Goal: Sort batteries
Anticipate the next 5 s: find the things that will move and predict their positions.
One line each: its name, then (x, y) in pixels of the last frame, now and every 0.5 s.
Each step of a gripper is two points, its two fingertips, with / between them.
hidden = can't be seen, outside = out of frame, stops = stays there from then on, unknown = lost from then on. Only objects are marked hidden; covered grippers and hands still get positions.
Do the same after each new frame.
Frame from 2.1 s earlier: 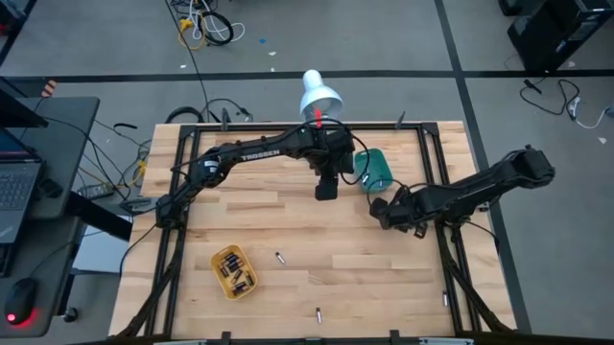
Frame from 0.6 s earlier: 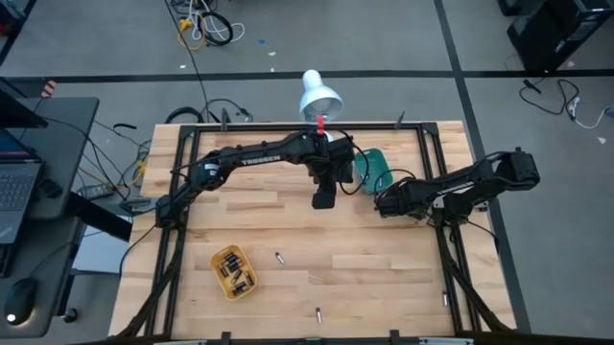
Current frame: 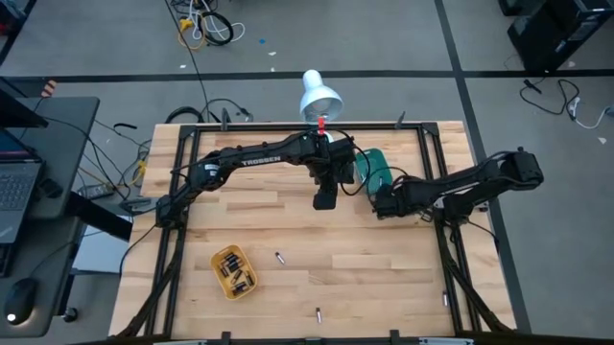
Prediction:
robot's left gripper: (336, 188)/(335, 198) (340, 186)/(340, 196) (346, 180)/(347, 190) (335, 176)/(340, 184) (344, 214)/(349, 222) (354, 222)/(359, 230) (354, 225)/(359, 233) (354, 228)/(359, 236) (354, 230)/(359, 238) (354, 231)/(358, 240) (367, 221)/(371, 230)
robot's right gripper: (403, 203)/(404, 203) (383, 177)/(383, 178) (375, 180)/(382, 180) (377, 201)/(383, 197) (408, 245)/(411, 239) (430, 283)/(432, 273) (431, 298)/(434, 282) (419, 301)/(422, 285) (392, 294)/(392, 279) (380, 269)/(382, 255) (370, 263)/(366, 252)

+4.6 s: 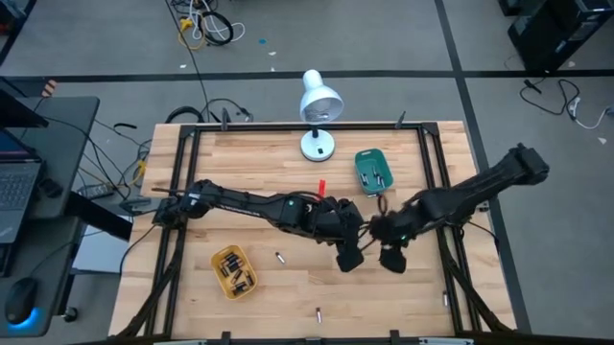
robot's left gripper: (353, 233)/(357, 241) (363, 229)/(366, 238) (351, 211)/(354, 219) (351, 211)/(354, 220) (351, 211)/(354, 221) (345, 213)/(349, 224) (342, 210)/(346, 220) (339, 216)/(342, 227) (334, 234)/(335, 244) (334, 233)/(336, 243) (340, 225)/(342, 234)
robot's right gripper: (380, 261)/(382, 248) (376, 286)/(369, 276) (356, 257)/(342, 250) (437, 164)/(415, 144) (465, 54)/(467, 34) outside (412, 78)/(422, 63) (386, 179)/(392, 168) (379, 213)/(389, 208) (374, 214)/(389, 209) (364, 201)/(382, 196)

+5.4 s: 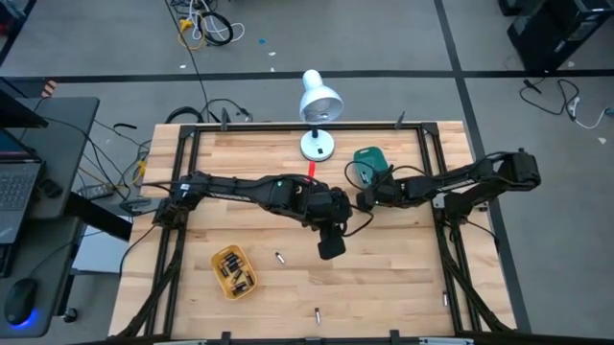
robot's left gripper: (339, 223)/(342, 233) (340, 218)/(342, 227) (340, 216)/(342, 226) (340, 215)/(342, 225) (315, 217)/(316, 227) (311, 223)/(312, 234) (301, 239)/(299, 250) (281, 253)/(278, 262) (276, 260)/(272, 268) (282, 256)/(277, 263) (284, 254)/(280, 260)
robot's right gripper: (366, 196)/(382, 192) (369, 200)/(381, 195) (372, 202)/(382, 197) (363, 201)/(372, 196) (370, 174)/(379, 167) (369, 179)/(383, 170) (371, 204)/(379, 194) (369, 230)/(373, 220) (360, 246)/(365, 235) (355, 254)/(361, 244) (353, 255)/(359, 246)

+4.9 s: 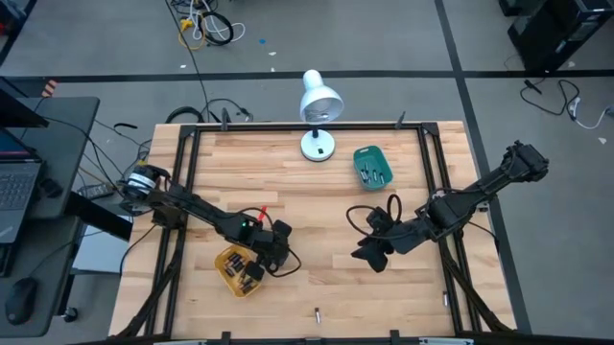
robot's left gripper: (284, 254)/(279, 261) (288, 260)/(288, 260) (291, 260)/(290, 262) (282, 276)/(274, 287) (280, 277)/(272, 291) (277, 280)/(273, 288) (278, 282)/(277, 284) (316, 267)/(316, 270) (360, 190)/(361, 192) (372, 171)/(373, 173) (372, 155)/(375, 160)
robot's right gripper: (353, 255)/(359, 246) (352, 254)/(359, 245) (360, 252)/(366, 244) (361, 249)/(367, 241) (361, 249)/(367, 240) (361, 249)/(367, 240) (361, 249)/(366, 240) (375, 259)/(382, 248) (399, 277)/(404, 264) (406, 282)/(411, 269) (409, 282)/(415, 270)

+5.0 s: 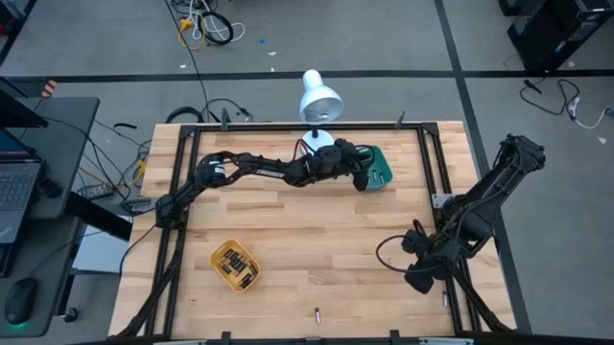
robot's left gripper: (372, 155)/(375, 160) (381, 165)/(383, 176) (389, 197)/(388, 209) (390, 205)/(389, 217) (391, 211)/(390, 223) (391, 219)/(390, 232) (392, 225)/(390, 238) stops
robot's right gripper: (409, 282)/(415, 270) (422, 282)/(429, 270) (447, 298)/(451, 282) (436, 315)/(443, 301) (436, 308)/(446, 299) (444, 314)/(450, 303) (454, 318)/(450, 307) (454, 319)/(450, 311) (453, 316)/(453, 313) (448, 297)/(448, 297) (440, 271)/(440, 271)

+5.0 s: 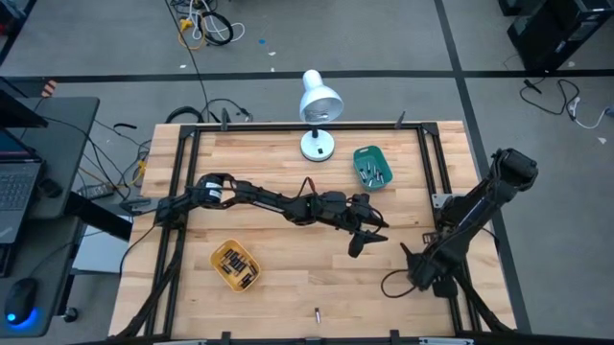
robot's left gripper: (389, 227)/(388, 240) (389, 228)/(388, 240) (389, 230)/(387, 242) (389, 227)/(387, 239) (391, 223)/(389, 235) (393, 226)/(391, 238) (391, 229)/(390, 241) (391, 227)/(390, 239) (391, 227)/(390, 240) (386, 210)/(385, 220) (375, 214)/(376, 225)
robot's right gripper: (440, 271)/(440, 271) (437, 268)/(435, 257) (446, 280)/(443, 260) (448, 280)/(445, 264) (442, 300)/(440, 291) (451, 294)/(451, 294) (447, 285)/(447, 285) (443, 278)/(443, 278) (439, 260)/(439, 260) (423, 251)/(423, 242) (429, 260)/(432, 239)

